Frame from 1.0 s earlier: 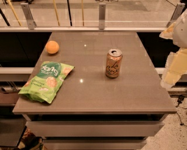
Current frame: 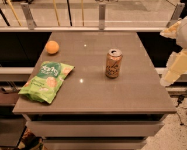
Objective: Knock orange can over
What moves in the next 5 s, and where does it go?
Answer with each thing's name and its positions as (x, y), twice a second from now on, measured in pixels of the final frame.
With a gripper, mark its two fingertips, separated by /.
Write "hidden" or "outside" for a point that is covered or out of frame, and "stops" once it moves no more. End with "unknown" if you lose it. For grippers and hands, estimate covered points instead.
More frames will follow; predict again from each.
robot gripper: (160, 34)/(162, 84) (158, 36)/(157, 82) (151, 41)/(148, 81) (143, 49)/(138, 82) (135, 56)/(130, 83) (129, 54)/(125, 82) (125, 51)/(120, 81) (121, 50)/(116, 80) (117, 50)/(112, 80) (113, 55)/(108, 74) (112, 57)/(107, 70)

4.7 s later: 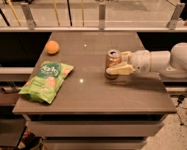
orange soda can: (113, 64) (113, 64) (112, 64) (118, 58) (125, 55) (131, 55) (132, 60) (131, 65) (130, 68) (128, 71) (127, 71)
robot gripper: (112, 57)/(107, 71) (111, 57)/(106, 70) (111, 57)/(106, 70) (115, 51)/(112, 64) (121, 48)/(119, 61) (127, 48)/(126, 62) (128, 55)/(127, 68) (127, 60)/(126, 73) (126, 63)/(125, 76) (124, 66)/(123, 79) (124, 66)/(122, 79)

